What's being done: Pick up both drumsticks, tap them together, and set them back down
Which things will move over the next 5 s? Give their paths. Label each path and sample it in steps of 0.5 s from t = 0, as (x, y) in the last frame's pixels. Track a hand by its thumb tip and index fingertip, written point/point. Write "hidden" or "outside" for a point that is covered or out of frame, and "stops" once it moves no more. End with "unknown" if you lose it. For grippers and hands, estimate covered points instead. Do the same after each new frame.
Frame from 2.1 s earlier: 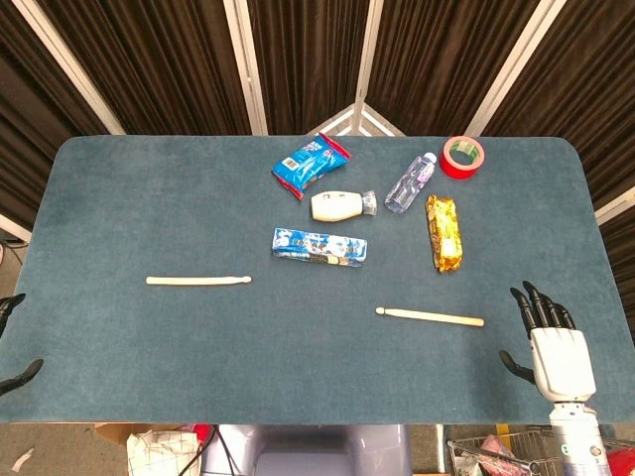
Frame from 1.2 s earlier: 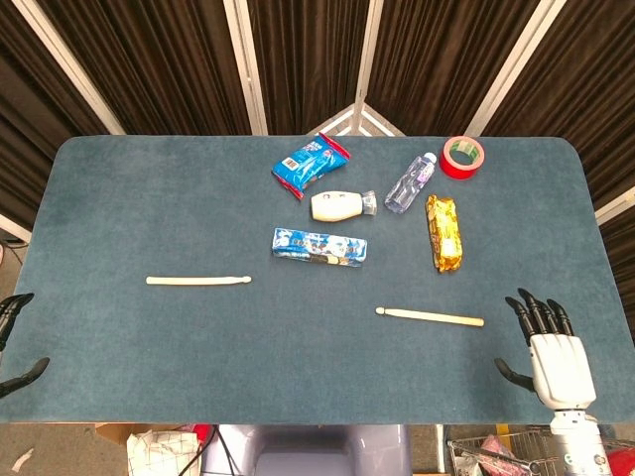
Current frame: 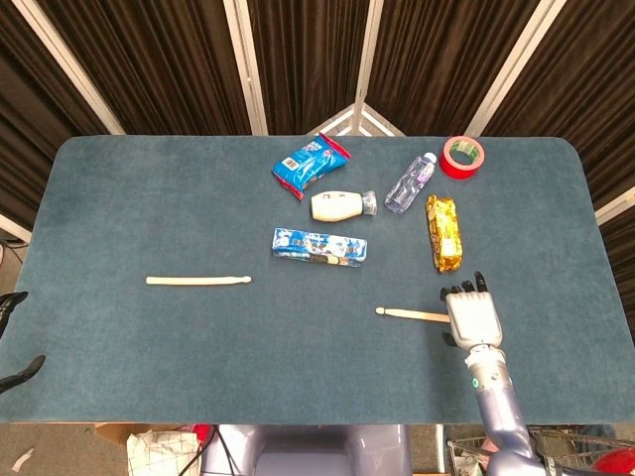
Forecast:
right robot hand: (444, 334)/(443, 297) (442, 331)/(440, 298) (443, 326)/(443, 297) (448, 325)/(448, 301) (448, 325)/(448, 303) (453, 326)/(453, 306) (452, 326)/(452, 308) (451, 325)/(451, 310) (451, 325)/(451, 311) (450, 325)/(450, 311) (446, 324)/(446, 310)

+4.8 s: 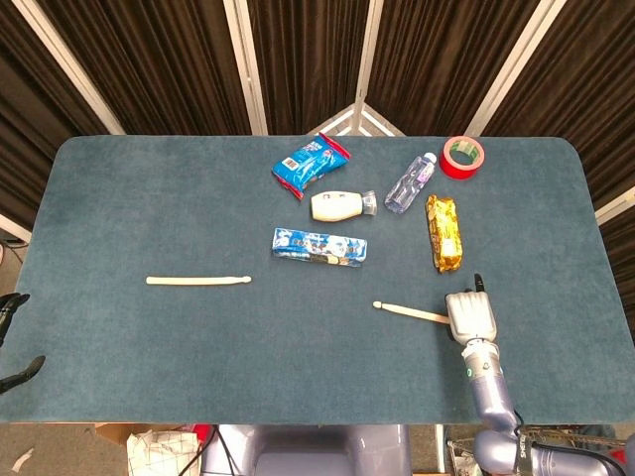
wooden drumstick: (428, 315) (421, 312) (414, 308) (402, 300) (384, 283) (382, 270) (382, 268) (391, 271) (400, 270) (409, 268) (408, 269)
left robot hand: (44, 357)/(29, 296) (45, 356)/(30, 296) (52, 356)/(39, 296) (66, 349)/(59, 290) (111, 316)/(110, 266) (134, 305)/(137, 267) (145, 297)/(147, 266) (150, 292)/(153, 264) (164, 292)/(167, 267) (174, 292)/(177, 272) (179, 293)/(183, 276)
right robot hand: (449, 325)/(449, 311) (443, 321)/(443, 308) (432, 317)/(434, 306) (421, 310)/(424, 299) (404, 293)/(407, 281) (401, 281)/(405, 269) (402, 279)/(406, 267) (411, 281)/(414, 270) (419, 281)/(423, 270) (427, 279)/(431, 267) (427, 280)/(431, 268)

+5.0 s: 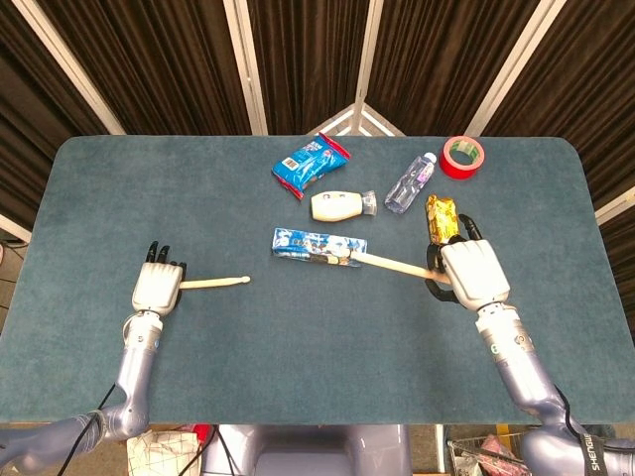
wooden drumstick: (198, 284) (198, 284) (198, 285) (194, 285) (192, 282) (192, 278) (194, 271) (207, 265) (220, 262) (240, 263) (253, 263)
wooden drumstick: (408, 269) (408, 269) (411, 268) (412, 267) (412, 267) (412, 266) (412, 265) (411, 262) (413, 256) (409, 247) (367, 239)
left robot hand: (179, 293)/(183, 276) (177, 294)/(183, 277) (178, 295)/(184, 279) (175, 293)/(180, 278) (175, 290)/(180, 276) (176, 286)/(181, 273) (179, 280)/(183, 267) (190, 273)/(193, 259) (205, 269)/(207, 258) (231, 270)/(232, 259) (247, 269)/(247, 259)
right robot hand: (427, 280)/(431, 268) (427, 280)/(431, 268) (430, 278)/(434, 267) (430, 278)/(434, 267) (430, 278)/(434, 266) (430, 277)/(434, 266) (430, 276)/(435, 265) (430, 274)/(435, 263) (434, 270)/(439, 259) (424, 260)/(429, 249) (391, 255)/(395, 245)

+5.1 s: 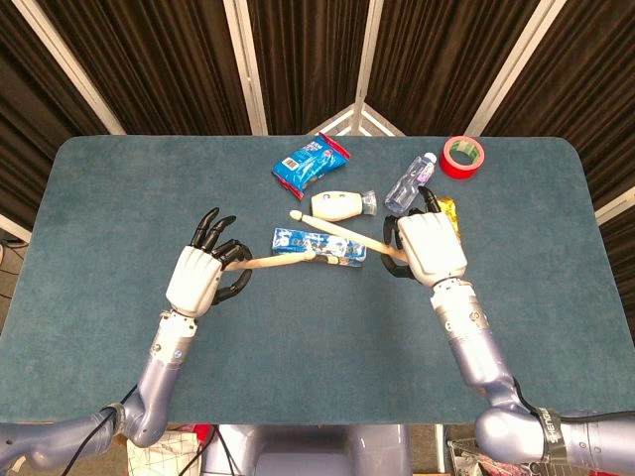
wooden drumstick: (255, 263) (270, 266) (289, 266) (282, 258) (290, 260) (288, 258) (284, 256) (276, 260) (206, 263) (184, 286) (210, 293)
wooden drumstick: (357, 238) (339, 243) (343, 243) (337, 248) (328, 249) (330, 250) (336, 250) (353, 245) (387, 264) (417, 290) (421, 293)
left robot hand: (249, 269)/(249, 259) (264, 273)/(264, 262) (285, 273)/(285, 262) (280, 264)/(279, 252) (287, 266)/(286, 254) (286, 264)/(285, 252) (283, 262)/(282, 250) (275, 266)/(274, 254) (195, 270)/(195, 259) (163, 295)/(167, 282) (188, 299)/(194, 285)
right robot hand: (383, 255)/(387, 244) (367, 260)/(371, 249) (372, 261)/(376, 249) (367, 265)/(371, 253) (362, 267)/(366, 255) (364, 269)/(368, 257) (366, 271)/(371, 259) (382, 266)/(387, 254) (413, 281)/(417, 268) (443, 303)/(446, 293) (445, 305)/(447, 294)

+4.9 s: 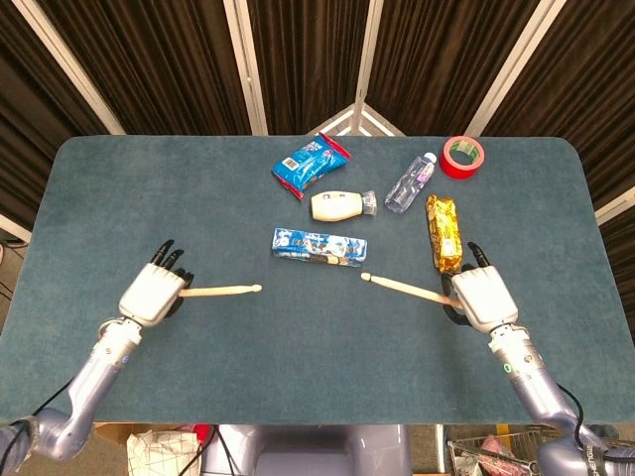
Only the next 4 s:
wooden drumstick: (205, 292) (227, 297) (228, 302) stops
wooden drumstick: (421, 293) (425, 293) (426, 292) (430, 292) (435, 298) (435, 309) stops
left robot hand: (183, 298)/(189, 285) (207, 301)/(215, 287) (206, 307)/(219, 285) (194, 294)/(209, 258) (158, 269)/(170, 214) (132, 276)/(141, 212) (133, 288)/(144, 226) (114, 312)/(124, 250) (89, 351)/(89, 287)
right robot hand: (444, 305)/(446, 295) (447, 304)/(450, 294) (449, 304)/(452, 294) (453, 306)/(456, 295) (458, 311)/(460, 300) (459, 323)/(458, 306) (463, 334)/(453, 293) (467, 329)/(462, 270) (493, 349)/(501, 279)

